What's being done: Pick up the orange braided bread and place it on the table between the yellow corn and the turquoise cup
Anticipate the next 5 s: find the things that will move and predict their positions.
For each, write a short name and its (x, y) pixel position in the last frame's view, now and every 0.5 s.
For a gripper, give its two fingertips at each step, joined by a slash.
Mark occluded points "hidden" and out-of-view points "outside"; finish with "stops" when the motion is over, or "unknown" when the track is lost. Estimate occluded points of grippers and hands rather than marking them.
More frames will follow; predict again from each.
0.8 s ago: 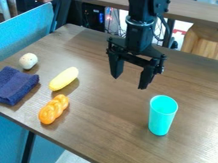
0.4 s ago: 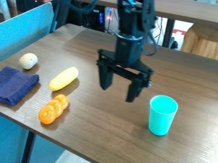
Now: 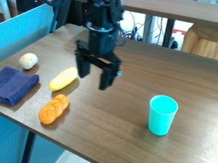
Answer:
orange braided bread: (53, 109) (53, 109) (53, 109) (53, 109) (54, 109) (55, 108) (58, 105) (87, 93) (116, 81) (128, 78) (129, 80)
black robot gripper: (82, 78)/(102, 90) (67, 87)/(86, 98) (54, 97)/(73, 107) (46, 101)/(66, 109) (44, 103)/(65, 110) (47, 104)/(67, 112) (50, 103)/(68, 110) (79, 91)/(97, 98) (109, 78)/(126, 85) (116, 70)/(133, 77) (107, 64)/(126, 72)

